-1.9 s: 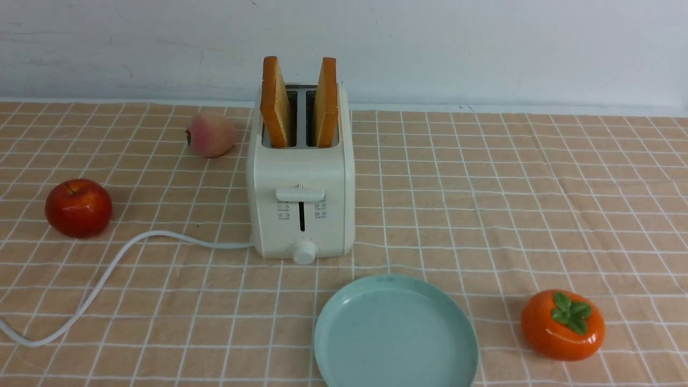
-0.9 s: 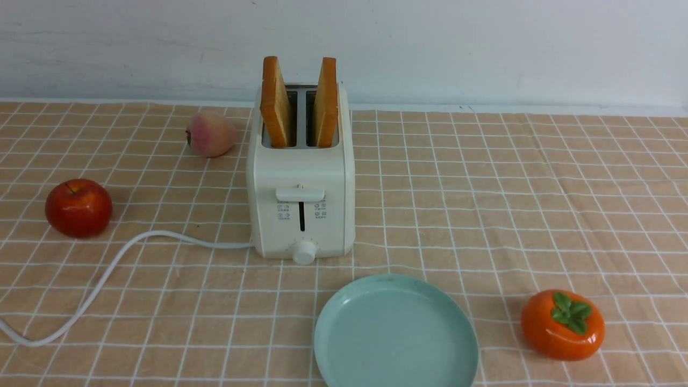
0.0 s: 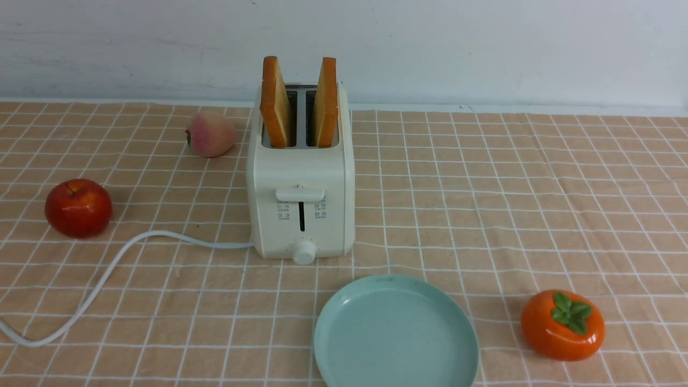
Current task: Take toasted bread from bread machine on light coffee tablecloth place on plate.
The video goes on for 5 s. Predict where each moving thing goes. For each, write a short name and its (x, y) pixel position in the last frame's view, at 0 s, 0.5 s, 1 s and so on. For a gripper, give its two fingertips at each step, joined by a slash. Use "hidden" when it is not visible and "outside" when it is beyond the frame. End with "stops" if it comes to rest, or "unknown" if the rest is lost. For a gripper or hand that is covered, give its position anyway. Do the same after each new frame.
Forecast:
slice of toast: (327, 110) (327, 110) (327, 110) (327, 110) (327, 110) (327, 109) (330, 108) (332, 108) (468, 31) (477, 170) (414, 295)
robot's right gripper: outside outside outside outside outside (391, 80)/(408, 82) (336, 61)/(372, 65) (327, 111)/(339, 112) outside (503, 170)/(515, 169) (410, 307)/(420, 309)

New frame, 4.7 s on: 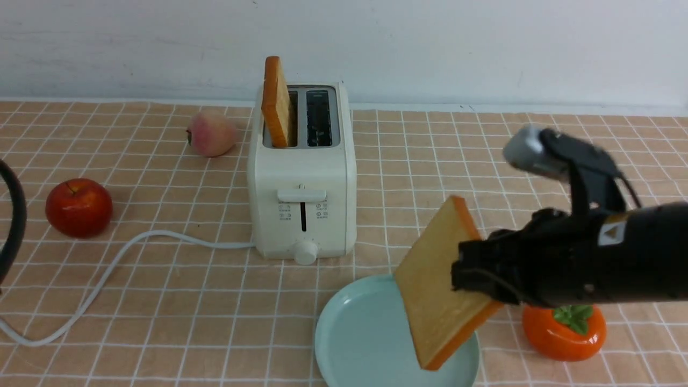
slice of toast: (447, 283) (391, 304) (377, 317) (392, 335) stops
slice of toast: (276, 110) (276, 110) (276, 110) (276, 110) (276, 110) (283, 122) (318, 182) (353, 243) (387, 293) (381, 327) (377, 347)
robot's left gripper: outside outside outside outside/(20, 269) (161, 107)/(206, 91) (253, 95)/(291, 93) (232, 1)/outside outside (377, 273)/(385, 270) (381, 338)/(405, 330) (261, 194)/(311, 194)
robot's right gripper: (458, 273)/(468, 274) (393, 304)/(402, 306) (377, 315)/(387, 318) (421, 296)/(467, 294) (561, 228)/(607, 225) (594, 241)/(641, 235) (607, 251)/(655, 243) (602, 250)/(650, 242) (593, 252)/(640, 246) (596, 260)/(642, 252) (616, 260)/(662, 250)

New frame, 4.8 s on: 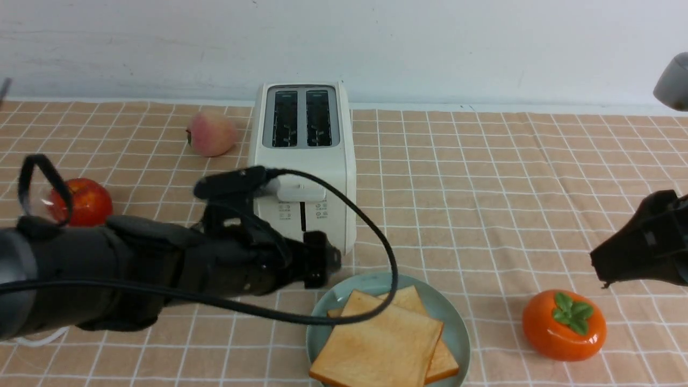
robot's left gripper: (294, 271)/(346, 264) (214, 99)/(215, 99) (321, 106)/(321, 106) (207, 266)/(207, 266) (52, 306)/(52, 306) (18, 338)/(18, 338) (17, 337)/(18, 338) outside outside outside outside
robot's right gripper: (600, 267)/(646, 259) outside outside outside outside outside stops

